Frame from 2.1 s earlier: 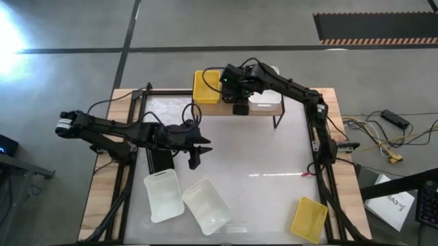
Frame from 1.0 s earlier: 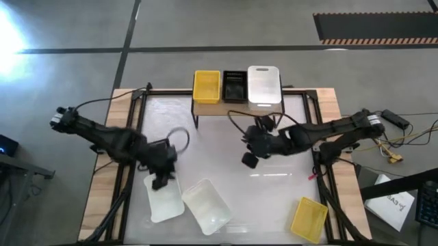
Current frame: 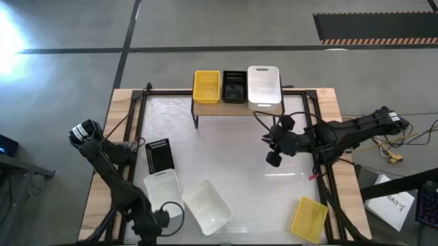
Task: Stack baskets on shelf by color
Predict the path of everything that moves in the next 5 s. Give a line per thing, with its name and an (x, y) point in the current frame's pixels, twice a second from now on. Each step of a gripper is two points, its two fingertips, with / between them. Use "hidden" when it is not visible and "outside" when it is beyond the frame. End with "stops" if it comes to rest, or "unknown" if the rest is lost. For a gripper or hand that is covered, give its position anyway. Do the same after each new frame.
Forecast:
white plastic basket: (164, 195) (165, 198) (165, 201) (201, 182) (236, 163) (253, 159) (254, 161) (254, 154) (255, 134) (256, 115) (271, 66)
robot's left gripper: (147, 241)/outside (159, 217)/(160, 226) (162, 230)/(162, 230) (187, 196)/(187, 196) (249, 175)/(249, 175) (245, 180)/(245, 180) (241, 172)/(245, 180) (207, 172)/(213, 180) (193, 171)/(200, 179) (191, 155)/(196, 165) (193, 154)/(198, 164)
robot's right gripper: (261, 139)/(262, 137) (262, 144)/(263, 143) (262, 138)/(262, 136) (277, 128)/(277, 126) (290, 131)/(291, 129) (278, 155)/(278, 154) (265, 179)/(264, 176) (250, 186)/(249, 179) (245, 182)/(245, 182) (247, 160)/(247, 160) (253, 92)/(253, 92)

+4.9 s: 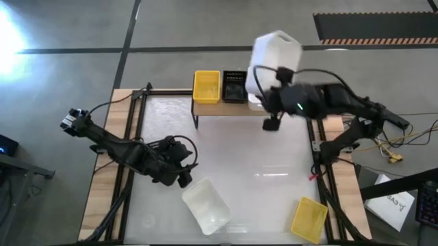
white plastic basket: (273, 65) (264, 72) (266, 77) stops
robot's right gripper: (256, 94)/(256, 94) (254, 93)/(254, 93) (258, 96)/(258, 96) (261, 99)/(261, 95) (258, 96)/(259, 89) (258, 69)/(262, 63) (265, 54)/(267, 53) (257, 80)/(258, 78) (250, 102)/(252, 95) (252, 104)/(253, 100) (252, 97)/(252, 97)

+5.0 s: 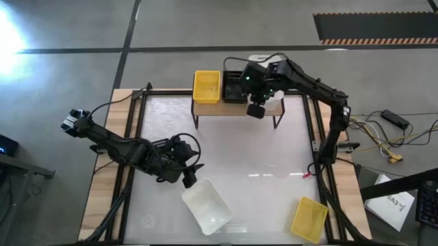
yellow plastic basket: (309, 219) (309, 219) (309, 219) (309, 219) (309, 219) (309, 219) (309, 219) (309, 219) (295, 209) (276, 194) (258, 181)
robot's right gripper: (252, 98)/(252, 98) (253, 97)/(253, 97) (253, 102)/(253, 101) (252, 107)/(253, 102) (255, 117)/(255, 115) (248, 105)/(249, 103) (256, 144)/(256, 142) (298, 220)/(299, 217) outside/(302, 238) (296, 232)/(296, 231) (247, 193)/(247, 193)

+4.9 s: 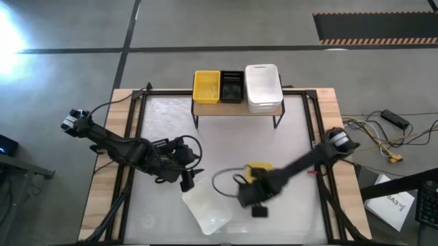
yellow plastic basket: (259, 181) (250, 177) (241, 173) (233, 169) (232, 168) (226, 153) (211, 98) (209, 84) stops
robot's left gripper: (200, 158)/(204, 169) (191, 156)/(195, 166) (220, 169)/(222, 179) (238, 180)/(240, 190) (233, 179)/(234, 185) (232, 178)/(232, 178) (213, 107)/(213, 107) (207, 93)/(207, 93) (206, 97)/(206, 97) (209, 89)/(209, 96) (195, 126)/(196, 132)
robot's right gripper: (253, 198)/(253, 198) (224, 182)/(224, 180) (252, 170)/(253, 165) (280, 167)/(280, 165) (282, 170)/(282, 168) (283, 172)/(283, 170) (277, 166)/(278, 164) (272, 169)/(273, 167) (263, 178)/(264, 176) stops

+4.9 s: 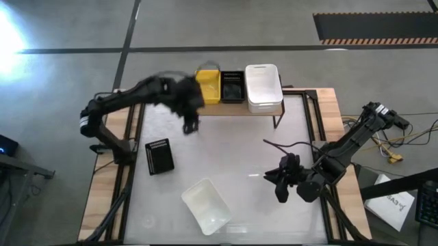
black slotted basket: (159, 156) (159, 156) (159, 156) (160, 157) (163, 160) (198, 159) (225, 110) (232, 83) stops
robot's left gripper: (199, 114)/(201, 119) (183, 178)/(185, 181) (157, 175)/(161, 179) (159, 166)/(161, 177) (165, 170)/(166, 172) (193, 177)/(193, 178) (243, 121)/(243, 121) (235, 96)/(235, 96) (233, 98)/(233, 98) (236, 92)/(237, 98) (234, 87)/(235, 94)
robot's right gripper: (264, 177)/(265, 175) (259, 164)/(260, 162) (259, 168)/(259, 165) (266, 169)/(267, 166) (267, 164)/(268, 161) (284, 147)/(284, 145) (279, 150)/(280, 148) (270, 159)/(271, 156) stops

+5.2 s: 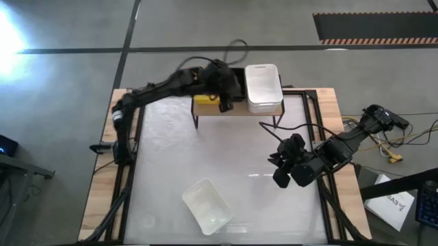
white plastic basket: (207, 206) (207, 206) (207, 206) (207, 206) (224, 180) (240, 154) (255, 118) (266, 66) (264, 77) (266, 79) (266, 81)
robot's left gripper: (233, 85)/(235, 92) (203, 123)/(206, 130) (182, 174)/(186, 180) (184, 192)/(187, 199) (183, 196)/(185, 203) (183, 195)/(186, 202) (187, 190)/(190, 197) (197, 181)/(201, 187) (201, 175)/(206, 181) stops
robot's right gripper: (268, 160)/(269, 158) (255, 171)/(255, 168) (234, 219)/(231, 210) (219, 236)/(215, 225) (216, 233)/(213, 226) (230, 211)/(230, 211) (253, 130)/(253, 130) (267, 85)/(267, 85) (270, 93)/(270, 93) (269, 97)/(269, 96) (271, 89)/(272, 82)

